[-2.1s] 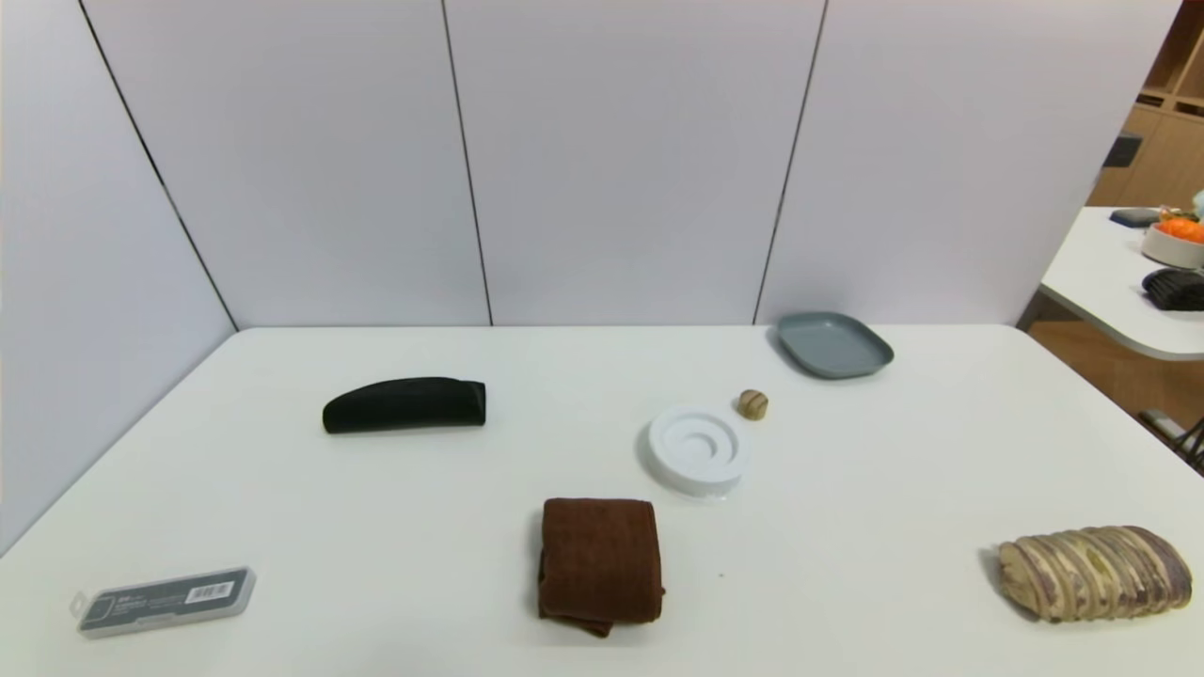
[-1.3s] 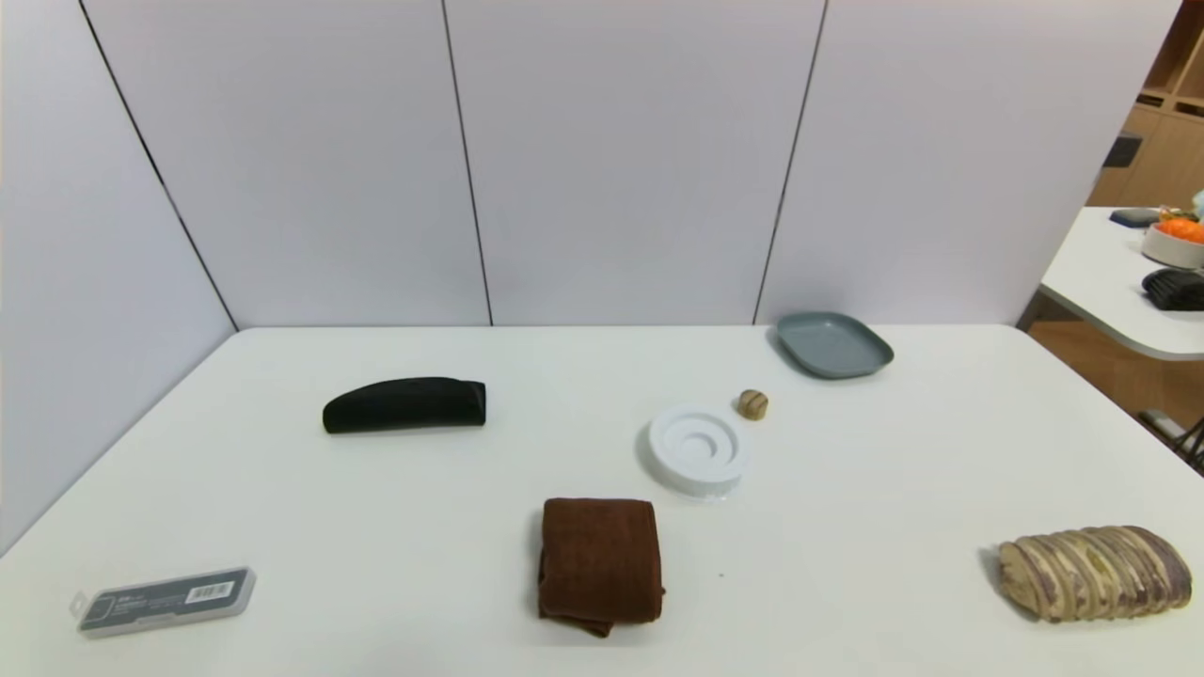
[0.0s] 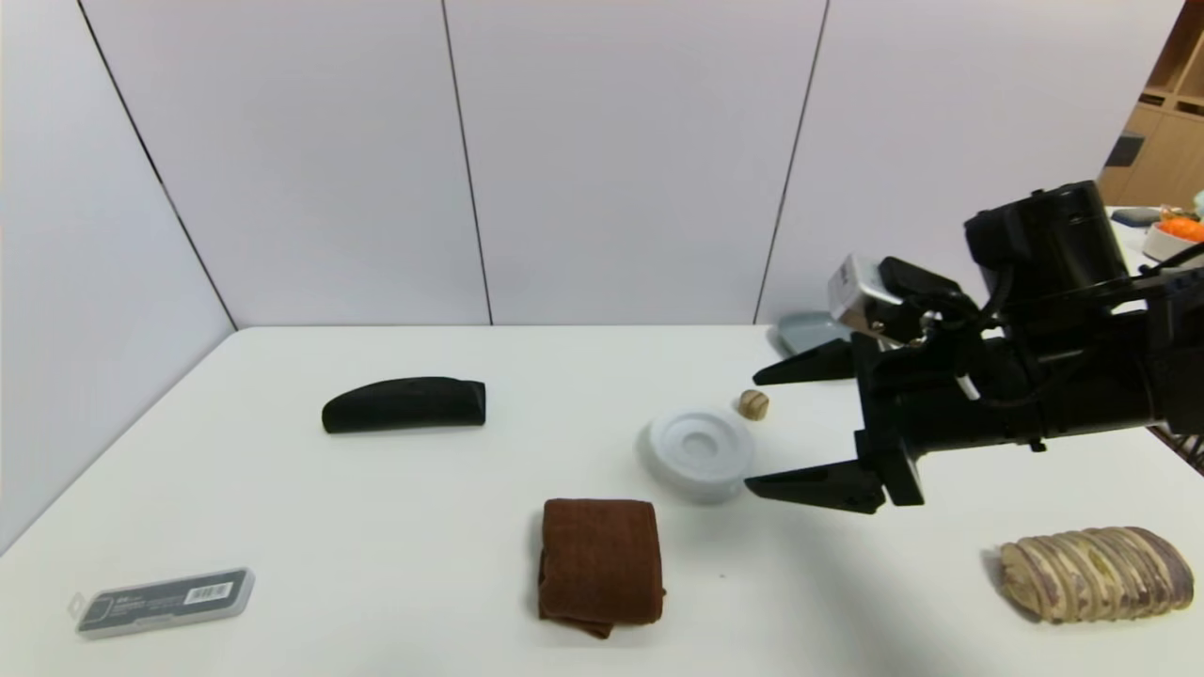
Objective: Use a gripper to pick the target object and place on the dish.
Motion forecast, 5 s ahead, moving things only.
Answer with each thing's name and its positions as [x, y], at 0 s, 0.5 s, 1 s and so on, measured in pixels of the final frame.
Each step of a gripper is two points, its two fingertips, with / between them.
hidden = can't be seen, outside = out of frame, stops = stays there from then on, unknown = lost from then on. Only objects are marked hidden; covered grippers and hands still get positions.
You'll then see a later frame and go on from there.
folded brown towel: [600, 562] [600, 562] [600, 562] [599, 562] [595, 560] [593, 559] [588, 553] [604, 519] [653, 406] [738, 323] [784, 306]
robot's right gripper: [737, 476]/[747, 376] [614, 533]/[623, 420] [576, 581]/[583, 466] [566, 618]/[572, 500] [560, 623]/[568, 509] [559, 622]/[564, 509] [562, 585]/[564, 529] [574, 552]/[575, 512] [615, 418]/[620, 386] [708, 321]/[717, 299] [777, 303]/[787, 284]

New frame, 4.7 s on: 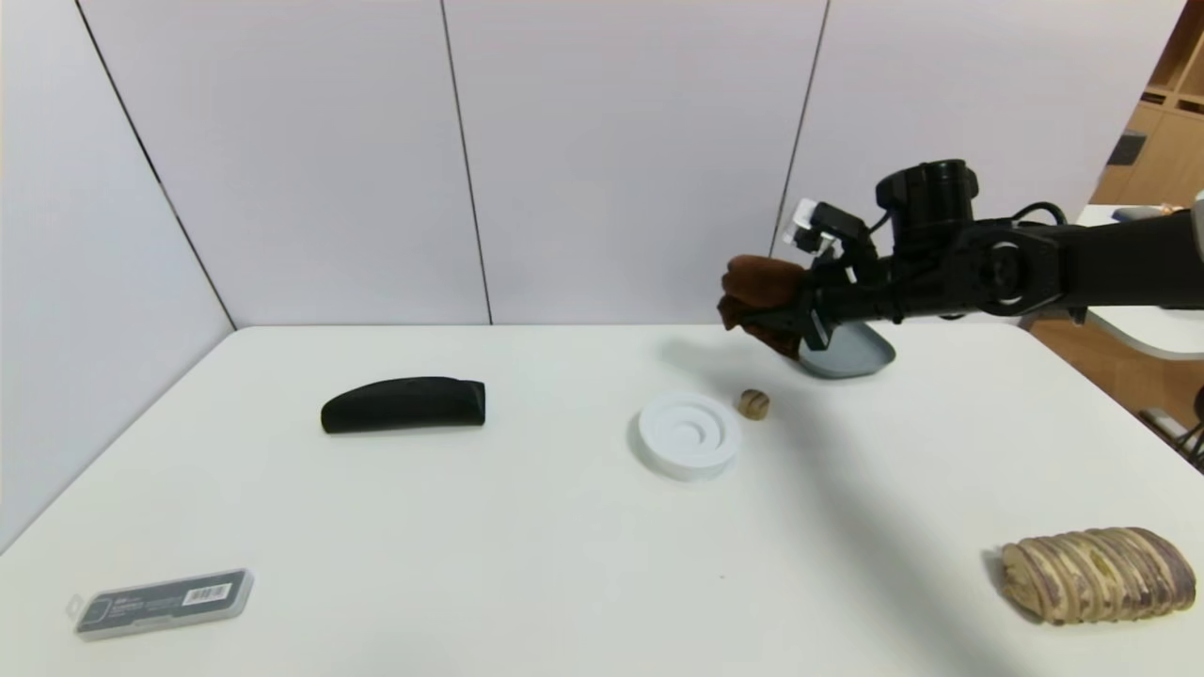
folded brown towel: [769, 303] [791, 307] [813, 311] [828, 316] [828, 320] stops
robot's right gripper: [737, 311]/[747, 290] [786, 307]/[796, 287] [795, 310]/[804, 290] [804, 317]/[813, 297] [804, 321]/[815, 296] [803, 333]/[821, 289] [819, 336]/[840, 285] [882, 343]/[910, 285] [1004, 408]/[1047, 324] [1110, 527]/[1182, 415] outside

